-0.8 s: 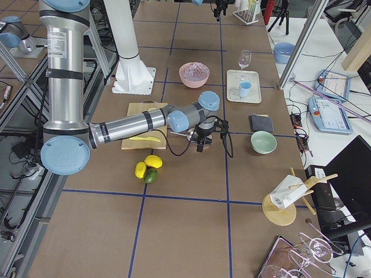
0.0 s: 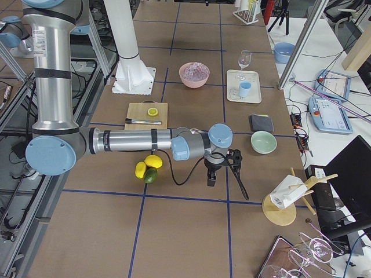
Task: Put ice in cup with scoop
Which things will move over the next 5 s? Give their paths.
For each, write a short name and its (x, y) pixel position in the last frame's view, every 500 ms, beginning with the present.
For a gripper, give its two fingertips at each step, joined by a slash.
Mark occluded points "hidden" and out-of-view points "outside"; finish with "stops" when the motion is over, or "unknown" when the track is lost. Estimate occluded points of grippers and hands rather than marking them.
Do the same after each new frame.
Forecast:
robot's left gripper: (209, 4)/(206, 7) outside outside outside outside outside outside stops
robot's right gripper: (210, 164)/(210, 182) (212, 169)/(211, 187) (213, 168)/(213, 186) (212, 164)/(212, 182) (213, 161)/(214, 180) (212, 165)/(212, 183) (212, 166)/(212, 185) (212, 167)/(212, 186) (213, 167)/(213, 185) (216, 167)/(216, 185) (216, 168)/(216, 187)

